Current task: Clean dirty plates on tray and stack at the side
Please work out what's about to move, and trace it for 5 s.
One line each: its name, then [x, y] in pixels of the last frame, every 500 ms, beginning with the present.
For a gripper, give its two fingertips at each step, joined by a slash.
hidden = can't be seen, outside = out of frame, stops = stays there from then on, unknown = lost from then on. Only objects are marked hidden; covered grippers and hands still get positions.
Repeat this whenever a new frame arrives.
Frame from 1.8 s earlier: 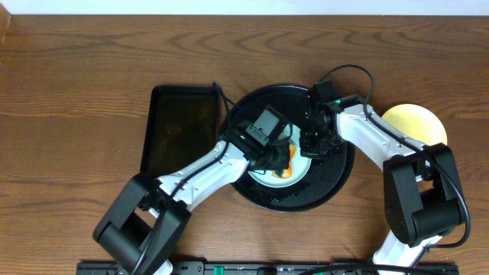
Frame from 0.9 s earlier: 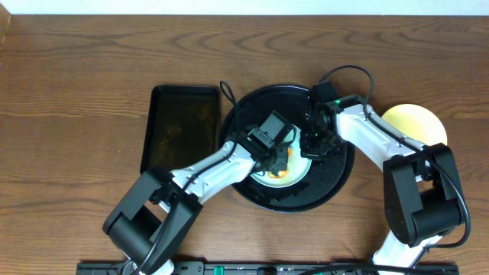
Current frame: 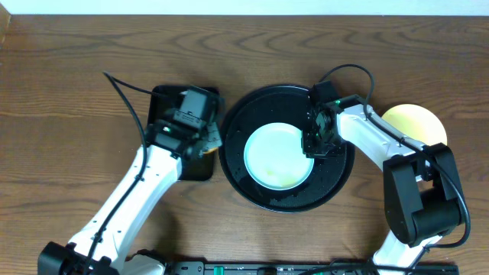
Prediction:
orange and green sponge: [209, 139] [198, 138] [180, 140] [175, 139] [190, 142] [195, 143] [189, 140] stops
pale green plate: [279, 156] [277, 155] [277, 154] [277, 154] [277, 154] [277, 154] [277, 154] [278, 151] [279, 149] [294, 140] [311, 129]
robot's left gripper: [199, 133]/[200, 133] [184, 131]/[186, 131] [173, 143]/[174, 142] [163, 132]/[164, 132] [186, 140]/[187, 139] [187, 135]/[189, 135] [176, 133]/[195, 134] [169, 147]/[190, 145] [171, 152]/[192, 149] stops
robot's right gripper: [308, 154]/[317, 155] [310, 154]/[310, 154] [310, 155]/[310, 155] [310, 155]/[310, 155] [310, 155]/[310, 155] [310, 155]/[310, 155] [310, 155]/[310, 155] [308, 154]/[311, 154] [310, 151]/[310, 151] [337, 116]/[337, 116] [341, 104]/[341, 104]

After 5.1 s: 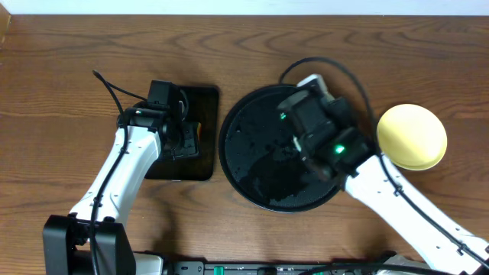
pale green plate: [315, 127] [314, 120] [313, 113] [346, 119] [379, 127] [412, 137] stops
robot's left gripper: [171, 151]/[193, 148] [171, 151]/[193, 148] [171, 151]/[193, 148] [171, 151]/[193, 148] [171, 151]/[193, 148] [171, 151]/[193, 148] [168, 150]/[196, 146] [161, 164]/[191, 160] [146, 172]/[182, 169] stops
robot's right gripper: [335, 105]/[335, 105] [334, 104]/[334, 104] [335, 103]/[335, 103] [360, 101]/[360, 101] [437, 108]/[437, 108] [424, 122]/[424, 122] [375, 122]/[408, 134] [365, 134]/[404, 144] [363, 157]/[406, 162] [363, 168]/[407, 173] [366, 168]/[411, 173]

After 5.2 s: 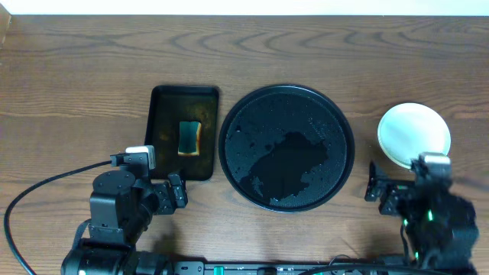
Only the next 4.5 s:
robot's left gripper: [143, 172]/[181, 170] [144, 173]/[181, 171] [144, 173]/[181, 171] [144, 173]/[181, 171] [144, 173]/[181, 171] [138, 181]/[175, 178] [142, 170]/[177, 167] [140, 157]/[176, 156] stops
robot's right gripper: [373, 162]/[419, 166] [370, 152]/[415, 152] [356, 156]/[398, 156] stops

